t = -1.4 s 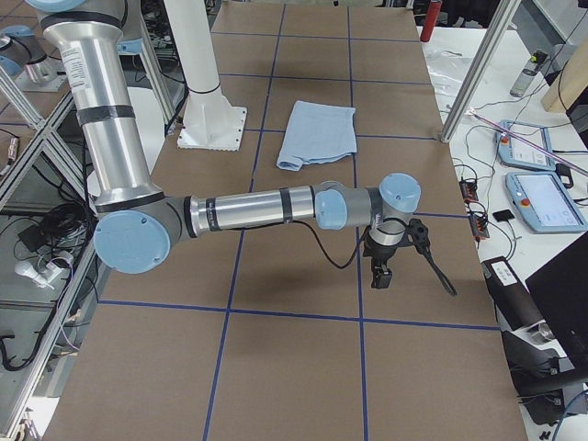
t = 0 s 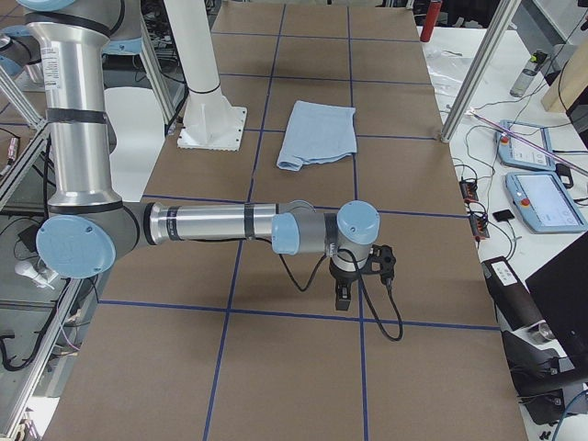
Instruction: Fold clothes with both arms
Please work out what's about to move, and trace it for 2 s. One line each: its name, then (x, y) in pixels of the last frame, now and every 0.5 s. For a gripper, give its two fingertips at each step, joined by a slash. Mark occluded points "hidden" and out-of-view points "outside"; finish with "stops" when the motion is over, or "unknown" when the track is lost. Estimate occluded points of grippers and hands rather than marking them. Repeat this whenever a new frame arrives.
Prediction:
robot's right gripper: (339, 272)/(339, 303) (335, 259)/(332, 290) (327, 264)/(322, 295) (323, 272)/(318, 303) (325, 272)/(319, 304)

